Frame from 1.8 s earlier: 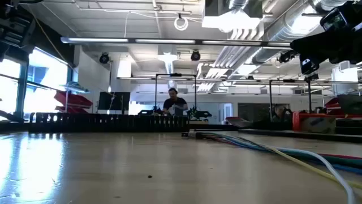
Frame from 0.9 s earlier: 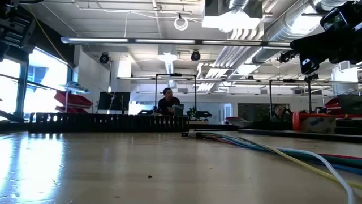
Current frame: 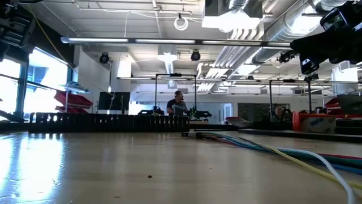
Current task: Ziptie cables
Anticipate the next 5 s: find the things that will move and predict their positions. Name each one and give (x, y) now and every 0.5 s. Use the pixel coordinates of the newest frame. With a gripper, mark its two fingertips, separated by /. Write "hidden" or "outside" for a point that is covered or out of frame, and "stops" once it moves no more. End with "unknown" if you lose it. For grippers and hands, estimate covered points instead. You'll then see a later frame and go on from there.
black slotted cable duct: (109, 123) (109, 123) (109, 123) (109, 123) (109, 123) (108, 122) (104, 121) (92, 122) (81, 122) (76, 122) (76, 122)
robot's left gripper: outside outside outside (118, 50)/(115, 43) (143, 100)/(145, 99) (144, 125)/(147, 126) (144, 118)/(144, 118) (123, 120)/(123, 120) (120, 121)/(124, 120) (165, 77)/(168, 74) (199, 119)/(203, 119)

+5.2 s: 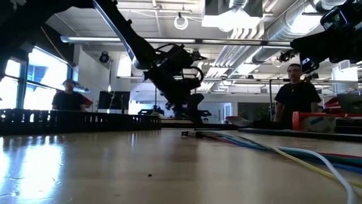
robot's left gripper: (198, 122)/(202, 123) (192, 130)/(196, 131) (195, 134)/(195, 134) (196, 119)/(198, 118) (199, 123)/(206, 124) (201, 106)/(205, 105) (190, 119)/(191, 119) (180, 132)/(172, 131) (188, 135)/(181, 137) (202, 138)/(194, 140) (217, 124)/(211, 128)

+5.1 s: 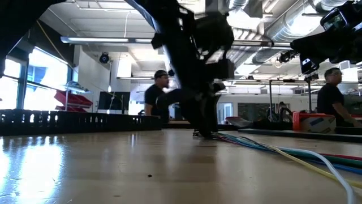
multicolored cable bundle: (284, 152) (283, 152) (297, 105) (314, 82) (331, 58) (326, 56) (232, 139) (227, 139) (222, 139) stops
robot's left gripper: (215, 132)/(210, 136) (203, 141)/(203, 141) (227, 23)/(227, 23) outside outside (201, 63)/(201, 63) (103, 136)/(103, 136) (82, 135)/(83, 138) (101, 84)/(106, 82) (106, 83)/(112, 81) (106, 85)/(111, 83)
robot's right gripper: (292, 44)/(291, 45) (292, 44)/(291, 45) (292, 44)/(291, 45) (292, 45)/(291, 46) (292, 45)/(291, 46) (292, 45)/(291, 46) (292, 45)/(291, 46) (292, 44)/(291, 45) (280, 36)/(279, 37) (231, 79)/(232, 80) (195, 109)/(195, 109)

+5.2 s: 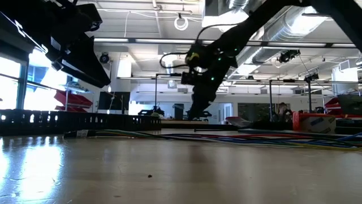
black zip tie: (217, 130) (217, 130) (220, 107) (224, 69) (237, 49) (237, 52) (236, 51) hidden (210, 61) (196, 68) (201, 81)
robot's left gripper: (105, 85)/(110, 82) (105, 85)/(109, 83) (123, 69)/(125, 68) (154, 63)/(149, 65) (215, 45)/(212, 46) (241, 39)/(238, 39) (244, 24)/(241, 21) (242, 42)/(239, 40) (240, 44)/(237, 42) (234, 53)/(234, 53) (231, 80)/(231, 80)
robot's right gripper: (188, 121)/(188, 120) (196, 135)/(196, 134) (178, 102)/(178, 101) (208, 12)/(208, 12) outside outside outside outside outside outside (242, 10)/(226, 27)

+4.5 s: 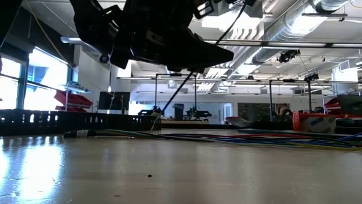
black zip tie: (196, 68) (201, 81) (205, 87) (208, 80) (208, 79) (208, 79) (208, 79) (208, 78) (211, 79) (214, 80) (227, 73)
robot's left gripper: (234, 53)/(234, 53) (231, 80)/(231, 80) (226, 93)/(226, 93) (226, 89)/(226, 89) (227, 88)/(227, 88) (227, 88)/(227, 88) (226, 89)/(226, 89) (200, 65)/(196, 67) (133, 107)/(127, 113) (123, 141)/(117, 148) (124, 146)/(124, 147)
robot's right gripper: outside (242, 10)/(226, 27) outside (322, 46)/(315, 54) (293, 26)/(283, 34) (280, 33)/(275, 37) (279, 37)/(278, 37) (272, 24)/(272, 24) outside outside outside

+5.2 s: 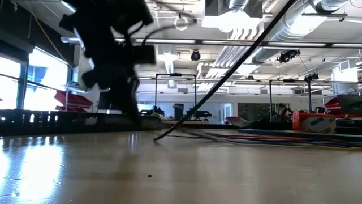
multicolored cable bundle: (226, 137) (229, 129) (216, 139) (217, 139) (217, 139) (217, 139) (217, 139) (217, 139) (217, 139) (216, 137) (215, 135)
black zip tie: (235, 68) (226, 124) (201, 129) (197, 133) (194, 131) (191, 130) (182, 132) (181, 136) (181, 137) (185, 130) (189, 120)
robot's left gripper: (139, 123)/(139, 123) (140, 105)/(140, 105) (138, 122)/(136, 123) (199, 101)/(197, 103) (215, 110)/(215, 111) (207, 109)/(207, 109) (181, 109)/(181, 109) (184, 136)/(184, 136) (185, 135)/(185, 135) (185, 134)/(185, 134) (191, 111)/(191, 111)
robot's right gripper: outside (272, 51)/(272, 51) (227, 87)/(227, 87) (216, 95)/(216, 95) (213, 97)/(213, 97) (222, 76)/(222, 78) (205, 84)/(212, 90) (205, 121)/(216, 127) (188, 127)/(197, 134) (190, 131)/(192, 133) (190, 119)/(190, 119)

